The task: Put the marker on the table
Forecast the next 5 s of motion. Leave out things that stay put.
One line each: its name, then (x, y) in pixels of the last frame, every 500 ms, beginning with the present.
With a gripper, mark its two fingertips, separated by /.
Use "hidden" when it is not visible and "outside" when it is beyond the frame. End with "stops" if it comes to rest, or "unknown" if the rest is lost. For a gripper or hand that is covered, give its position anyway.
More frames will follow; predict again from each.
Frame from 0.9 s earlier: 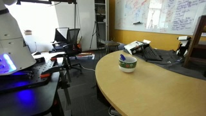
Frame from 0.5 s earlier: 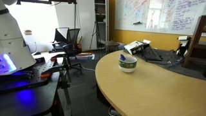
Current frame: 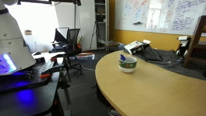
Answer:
marker with blue cap: (127, 62) (127, 62) (127, 62) (127, 62) (127, 62) (127, 62) (127, 62) (126, 62) (126, 62) (127, 59) (128, 52)
gripper: (76, 1)/(80, 5) (100, 13)/(103, 14) (116, 33)/(119, 32) (120, 43)/(124, 40) (120, 44)/(124, 41) (125, 52)/(130, 50) (127, 59)/(130, 58) (125, 62)/(129, 60) (121, 61)/(125, 60) (125, 59)/(126, 59) (123, 47)/(125, 46)

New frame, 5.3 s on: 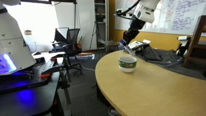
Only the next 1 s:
marker with blue cap: (128, 47) (131, 58) (127, 70)
gripper: (125, 46)/(127, 45) (128, 54)/(131, 54) (127, 66)/(131, 66)

